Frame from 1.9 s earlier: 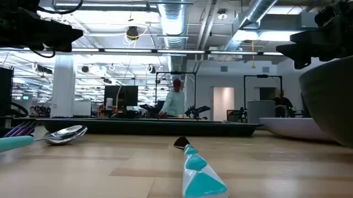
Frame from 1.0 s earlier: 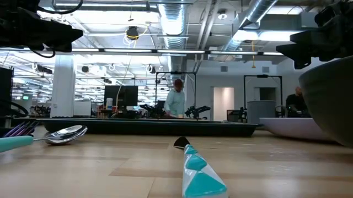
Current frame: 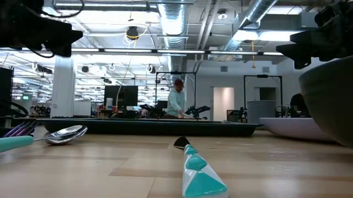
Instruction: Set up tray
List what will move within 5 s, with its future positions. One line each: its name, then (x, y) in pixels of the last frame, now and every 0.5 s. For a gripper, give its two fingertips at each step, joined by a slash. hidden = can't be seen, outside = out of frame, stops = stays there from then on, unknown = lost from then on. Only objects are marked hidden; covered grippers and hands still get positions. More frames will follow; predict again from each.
robot's left gripper: (81, 34)/(71, 28) (80, 38)/(73, 24) (88, 43)/(86, 30) (94, 69)/(96, 62) (108, 67)/(113, 63) stops
robot's right gripper: (289, 40)/(277, 49) (289, 40)/(277, 49) (285, 42)/(275, 50) (275, 32)/(273, 50) (269, 43)/(270, 60) (246, 40)/(253, 49) (253, 74)/(263, 74) outside/(221, 11) outside outside (246, 64)/(255, 67)

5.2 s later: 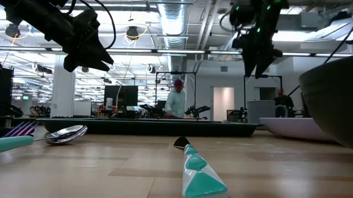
gray mug: (262, 114) (262, 114) (262, 113) (257, 107) (221, 95) (213, 101) (211, 109) (210, 112) stops
robot's left gripper: (110, 69)/(113, 63) (110, 69)/(113, 63) (110, 69)/(113, 63) (110, 69)/(113, 63) (110, 69)/(113, 63) (110, 69)/(113, 63) (110, 69)/(113, 63) (110, 69)/(113, 63) (110, 69)/(113, 63) (110, 69)/(113, 63) (105, 74)/(107, 69)
robot's right gripper: (247, 77)/(256, 77) (251, 101)/(259, 99) (253, 106)/(256, 106) (245, 97)/(245, 97) (208, 74)/(209, 74) (204, 92)/(204, 92) (200, 96)/(200, 96) (200, 105)/(200, 105) (198, 103)/(201, 103) (196, 68)/(203, 70) (217, 48)/(227, 50)

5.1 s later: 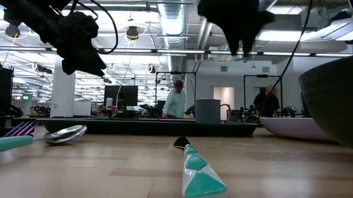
lilac plate: (312, 128) (312, 128) (312, 128) (312, 124) (311, 117) (269, 83) (208, 71) (198, 93) (195, 112) (194, 120) (194, 120)
robot's right gripper: (235, 57)/(246, 58) (263, 83)/(278, 81) (268, 121)/(280, 116) (288, 132)/(292, 129) (283, 125)/(283, 125) (254, 74)/(254, 74) (214, 41)/(214, 41) (203, 88)/(203, 88) (196, 91)/(196, 92) (185, 76)/(186, 78) (229, 52)/(232, 55)

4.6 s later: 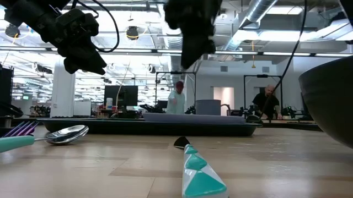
dark gray bowl: (343, 102) (343, 102) (343, 102) (343, 102) (330, 99) (282, 83) (201, 68) (192, 96) (193, 107) stops
robot's right gripper: (185, 66)/(187, 68) (244, 50)/(247, 53) (337, 50)/outside outside outside (310, 75)/(311, 76) (227, 78)/(227, 78) (213, 98)/(213, 98) (215, 103)/(215, 103) stops

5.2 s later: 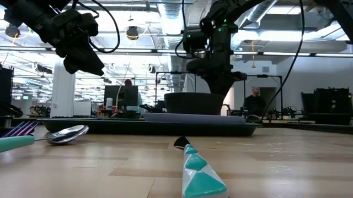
black cloth napkin: (7, 133) (7, 133) (7, 133) (7, 133) (7, 132) (11, 129) (16, 119) (38, 106) (69, 106) (99, 109) (111, 112)
robot's left gripper: (104, 73)/(104, 67) (103, 72)/(102, 66) (36, 87)/(22, 78) outside outside outside (2, 105)/(2, 105) (49, 84)/(49, 84) (91, 82)/(91, 82) (110, 94)/(110, 94) (113, 101)/(113, 101)
robot's right gripper: (216, 102)/(220, 102) (209, 41)/(213, 44) outside outside outside outside outside outside outside stops

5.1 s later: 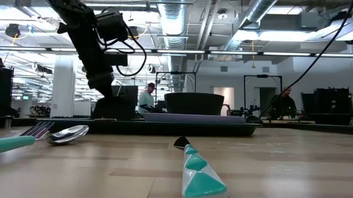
black cloth napkin: (111, 113) (111, 113) (110, 123) stops
robot's left gripper: (113, 101)/(113, 101) (112, 100)/(113, 101) (112, 99)/(114, 99) (108, 55)/(110, 47) (103, 16)/(102, 2) (85, 40)/(89, 26) outside/(15, 72) outside outside outside outside
robot's right gripper: outside outside outside outside/(283, 4) (288, 4)/(287, 10) (316, 13)/(315, 14) (318, 28)/(318, 28) (319, 33)/(319, 33) (311, 37)/(310, 38) (305, 40)/(305, 40) (305, 39)/(305, 40)

